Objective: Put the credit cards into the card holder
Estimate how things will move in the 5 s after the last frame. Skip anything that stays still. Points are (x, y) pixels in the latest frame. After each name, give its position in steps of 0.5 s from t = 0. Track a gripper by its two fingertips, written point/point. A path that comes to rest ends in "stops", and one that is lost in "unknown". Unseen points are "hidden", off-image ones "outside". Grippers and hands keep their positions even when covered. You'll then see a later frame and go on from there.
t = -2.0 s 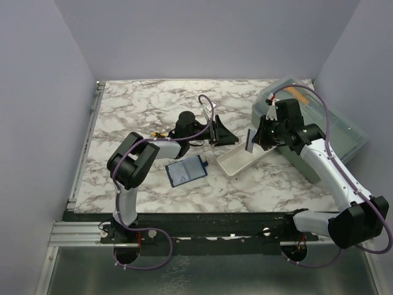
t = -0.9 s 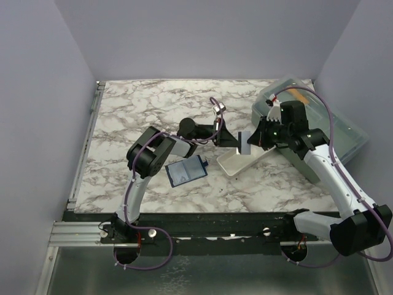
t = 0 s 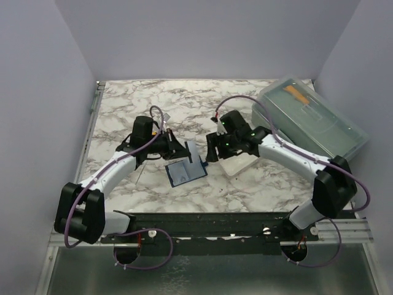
silver card with black stripe: (192, 151) (182, 169) (182, 172) (182, 173) (183, 171) (183, 172) (183, 173) (184, 171) (185, 169) stops
robot's left gripper: (190, 154)/(190, 154) (180, 170)/(180, 170) (180, 175)/(180, 175) (181, 173)/(181, 173) (181, 171)/(181, 171) (180, 172)/(180, 172) (181, 173)/(181, 173) (182, 172)/(182, 172) (184, 169)/(184, 169) (183, 169)/(183, 169) (186, 166)/(186, 166)
robot's right gripper: (207, 159)/(218, 156) (194, 164)/(196, 164) (200, 163)/(200, 163) stops

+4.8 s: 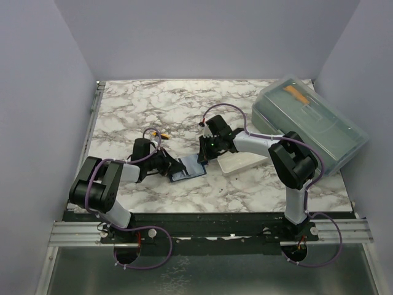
silver card with black stripe: (185, 167) (185, 167) (185, 168) (191, 165) stops
robot's left gripper: (185, 167)/(185, 167) (185, 168)/(186, 166) (179, 168)/(183, 164) (187, 168)/(191, 166) (186, 166)/(187, 166) (188, 167)/(188, 167) (187, 168)/(187, 168) (186, 168)/(186, 168) (173, 161)/(176, 159) (162, 149)/(168, 145) (185, 164)/(186, 163)
robot's right gripper: (199, 161)/(199, 161) (199, 161)/(199, 161) (199, 161)/(199, 161) (199, 161)/(199, 161) (199, 160)/(202, 160) (194, 162)/(200, 161) (193, 164)/(198, 164) (193, 166)/(196, 166) (185, 169)/(190, 169) (180, 167)/(186, 167) (194, 162)/(198, 162)

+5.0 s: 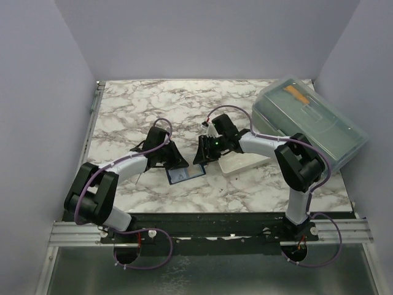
black credit card: hidden hidden hidden hidden hidden hidden hidden (285, 167) (290, 174) (290, 174) (287, 174)
white rectangular tray: (250, 158) (250, 158) (251, 158) (252, 159) (252, 159) (253, 159) (256, 159) (267, 160) (267, 168) stops
robot's left gripper: (187, 165)/(188, 164) (186, 168)/(186, 168) (186, 168)/(186, 168) (186, 168)/(186, 168) (186, 169)/(186, 168) (185, 169)/(186, 168) (185, 169)/(185, 168) (184, 157)/(189, 154) (181, 157)/(187, 155) (182, 156)/(190, 153) (184, 152)/(192, 150)
robot's right gripper: (194, 163)/(199, 163) (192, 165)/(198, 165) (193, 165)/(199, 165) (195, 165)/(202, 165) (195, 166)/(200, 166) (193, 167)/(198, 167) (193, 167)/(198, 167) (222, 135)/(235, 133) (207, 150)/(218, 149) (218, 143)/(237, 145) (223, 163)/(240, 166)

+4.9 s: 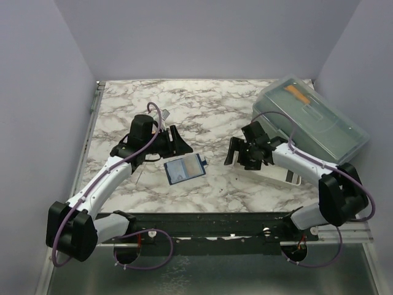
black credit card: (290, 175) (276, 170) (273, 168) (272, 167) (272, 167) (272, 167) (272, 167) (274, 167) (277, 167) (271, 164) (254, 155)
white rectangular tray: (268, 168) (252, 166) (250, 166) (249, 166) (249, 166) (249, 166) (249, 166) (251, 166) (256, 165) stops
robot's right gripper: (225, 163)/(244, 168) (212, 165)/(221, 164) (207, 164)/(224, 158) (260, 158)/(281, 161) (269, 164)/(285, 165) (274, 165)/(283, 166) (275, 165)/(283, 165) (277, 163)/(281, 163) (277, 163)/(277, 163) (272, 159)/(272, 159) (256, 148)/(256, 148)

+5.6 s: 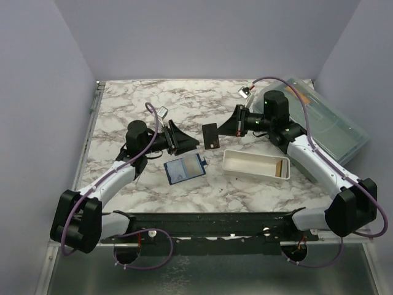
black credit card: (211, 136) (203, 142) (194, 144) (181, 168) (181, 172) stops
robot's left gripper: (196, 146)/(199, 142) (197, 142)/(198, 140) (192, 143)/(192, 143) (178, 167)/(178, 167) stops
robot's right gripper: (215, 132)/(215, 132) (207, 137)/(207, 137) (207, 137)/(211, 137) (196, 162)/(210, 159) (206, 158)/(208, 158) (207, 156)/(207, 156) stops

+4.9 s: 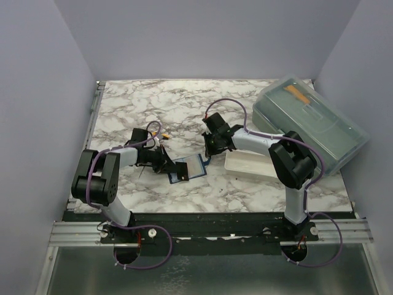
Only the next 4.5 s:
black credit card: (182, 171) (183, 169) (184, 167) (186, 166) (188, 166) (190, 166) (193, 164) (195, 164) stops
robot's left gripper: (179, 169)/(179, 169) (180, 166)/(180, 166) (181, 165)/(181, 165) (184, 165)/(184, 165) (187, 166)/(190, 164) (184, 169)/(188, 166) (188, 168)/(192, 165) (192, 162)/(196, 159) (167, 171)/(179, 161) (170, 174)/(180, 162)

